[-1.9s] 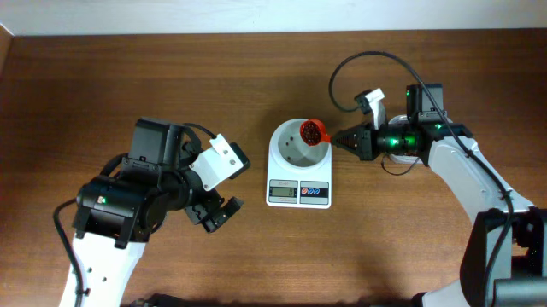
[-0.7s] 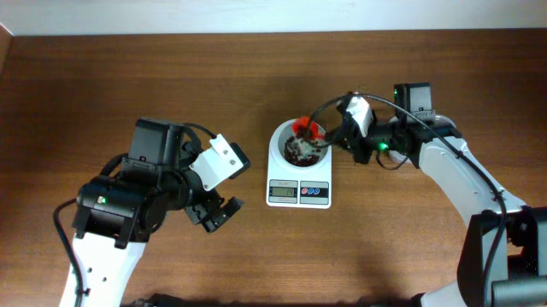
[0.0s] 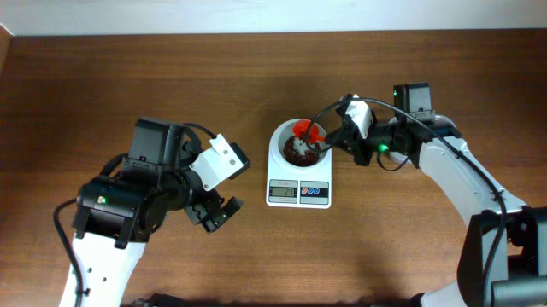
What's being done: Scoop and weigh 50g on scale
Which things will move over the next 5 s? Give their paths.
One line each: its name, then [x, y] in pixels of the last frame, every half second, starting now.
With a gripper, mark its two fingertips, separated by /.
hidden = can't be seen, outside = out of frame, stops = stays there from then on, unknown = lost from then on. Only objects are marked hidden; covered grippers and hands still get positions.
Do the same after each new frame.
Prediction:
red measuring scoop: [321, 136] [322, 135] [325, 129] [335, 128] [378, 145] [414, 157] [425, 150] [435, 143] [441, 143] [445, 144] [434, 147]
robot's right gripper: [326, 139]/[326, 138] [327, 137]/[327, 137] [326, 137]/[326, 137] [337, 126]/[337, 125] [396, 173]/[396, 173] [424, 152]/[424, 152] [448, 122]/[448, 122] [438, 133]/[439, 133] [423, 149]/[423, 149] [440, 145]/[440, 145] [427, 148]/[427, 148]

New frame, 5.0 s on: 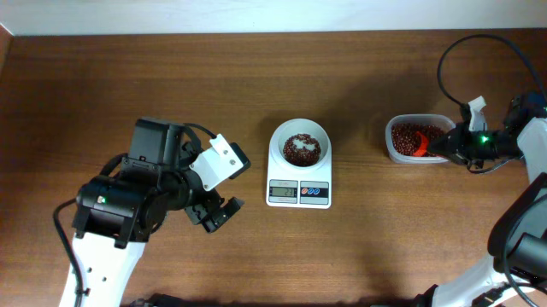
red measuring scoop: [434, 147] [442, 142] [452, 138] [402, 134] [352, 130] [334, 130] [323, 131] [323, 132] [327, 135] stops
robot's right gripper: [427, 148]/[427, 148] [442, 145]/[442, 145] [457, 144]/[457, 144] [420, 129]/[420, 129] [348, 136]/[348, 137] [330, 130]/[330, 130] [329, 132]/[329, 132] [330, 133]/[330, 133] [331, 135]/[331, 135] stops

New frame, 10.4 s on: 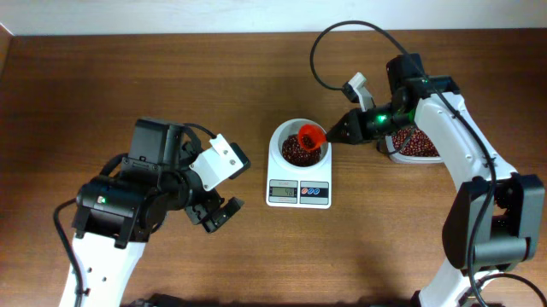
red measuring scoop: [325, 137] [323, 134] [325, 131] [324, 130] [325, 130] [328, 131] [331, 133] [328, 135] [327, 134] [327, 134] [369, 133]
robot's right gripper: [328, 137]/[328, 137] [327, 135]/[327, 134] [329, 130]/[329, 130] [327, 130]/[327, 130] [330, 130]/[330, 130] [333, 132]/[333, 132] [334, 133]/[334, 133] [331, 134]/[331, 134] [330, 134]/[330, 134] [330, 134]/[330, 134] [403, 121]/[403, 121]

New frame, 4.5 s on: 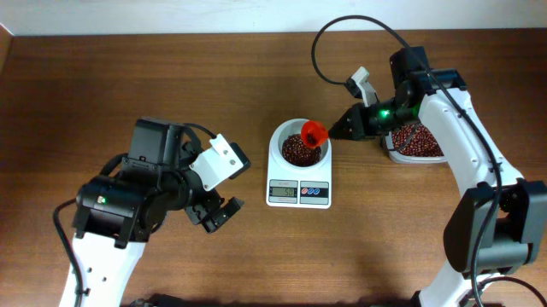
red measuring scoop: [327, 134] [369, 133] [410, 132] [451, 130] [435, 161] [418, 191] [413, 203] [412, 210] [413, 213] stops
robot's right gripper: [330, 134]/[330, 134] [403, 121]/[403, 121] [449, 126]/[449, 126] [448, 131]/[448, 131] [437, 166]/[437, 166] [412, 196]/[413, 196] [409, 212]/[415, 217] [418, 200]/[439, 213] [440, 190]/[483, 208] [442, 104]/[475, 123] [431, 101]/[467, 117]

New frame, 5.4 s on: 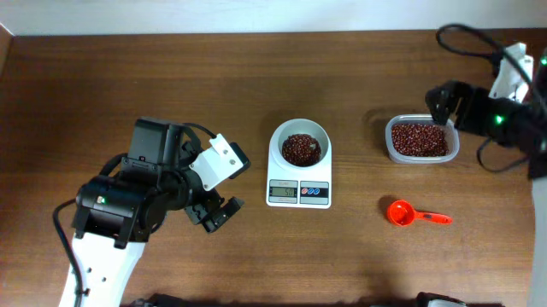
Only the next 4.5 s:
robot's right gripper: [427, 97]/[471, 107] [411, 164]/[465, 155] [406, 194]/[459, 180] [399, 180]/[448, 173] [396, 182]/[441, 181] [392, 187]/[439, 183] stops

